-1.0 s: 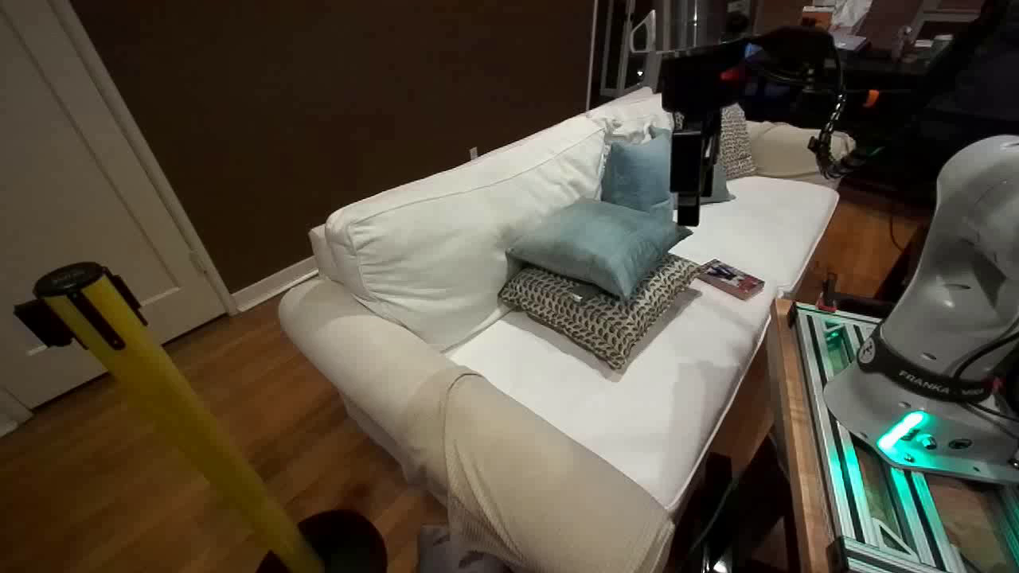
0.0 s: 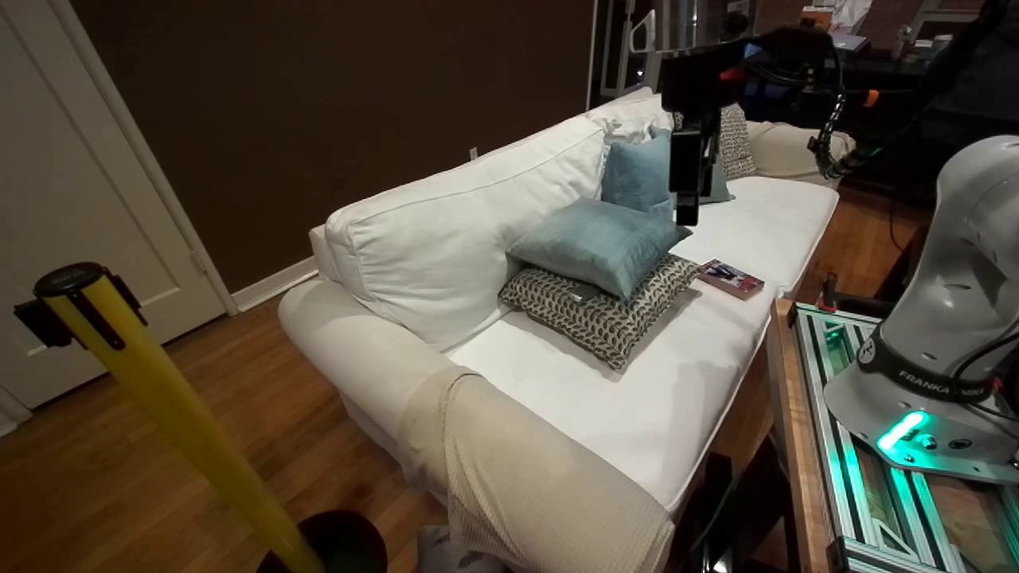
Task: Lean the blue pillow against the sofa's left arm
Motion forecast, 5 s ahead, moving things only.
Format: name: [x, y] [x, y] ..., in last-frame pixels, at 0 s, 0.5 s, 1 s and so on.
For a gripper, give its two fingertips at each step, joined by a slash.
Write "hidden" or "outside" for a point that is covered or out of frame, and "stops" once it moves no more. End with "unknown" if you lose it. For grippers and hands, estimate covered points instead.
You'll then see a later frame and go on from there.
gripper: [700, 196]/[688, 223] [643, 196]/[620, 221] [590, 186]/[565, 210] [572, 190]/[549, 213] [577, 204]/[555, 225] [579, 210]/[558, 231] [578, 207]/[558, 228] [573, 219]/[553, 241] [579, 232]/[565, 248] [571, 237]/[568, 241] [568, 234]/[567, 236]

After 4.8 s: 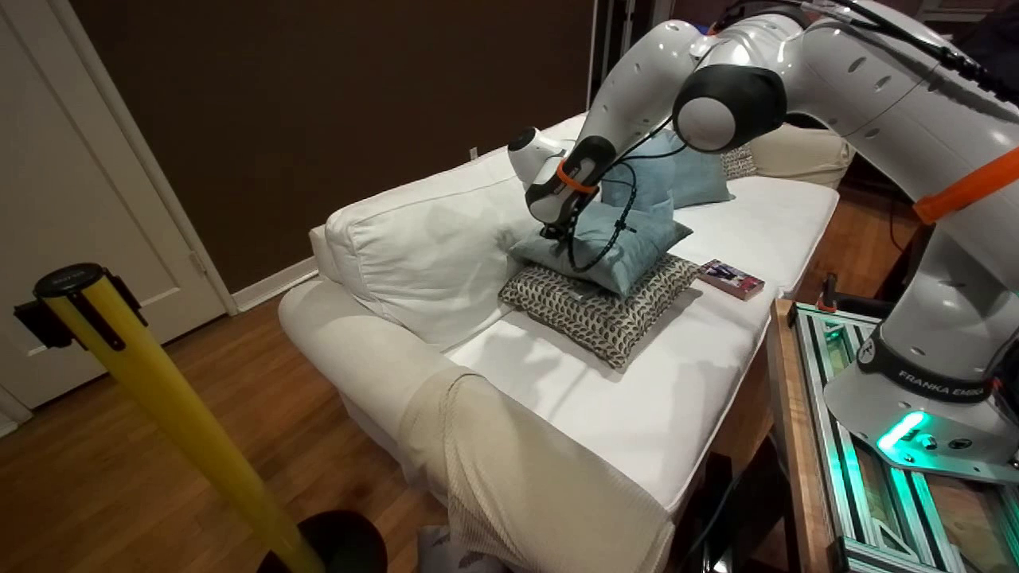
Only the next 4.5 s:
blue pillow: [599, 247] [585, 252] [568, 256] [513, 284] [514, 306] [501, 326] [490, 341] stops
gripper: [569, 236]/[568, 238] [566, 226]/[564, 228] [544, 223]/[542, 225] [509, 232]/[507, 233] [503, 260]/[501, 261] [496, 272]/[494, 273] [485, 276]/[471, 281] [554, 234]/[528, 253] [606, 202]/[591, 230] [624, 185]/[613, 214]

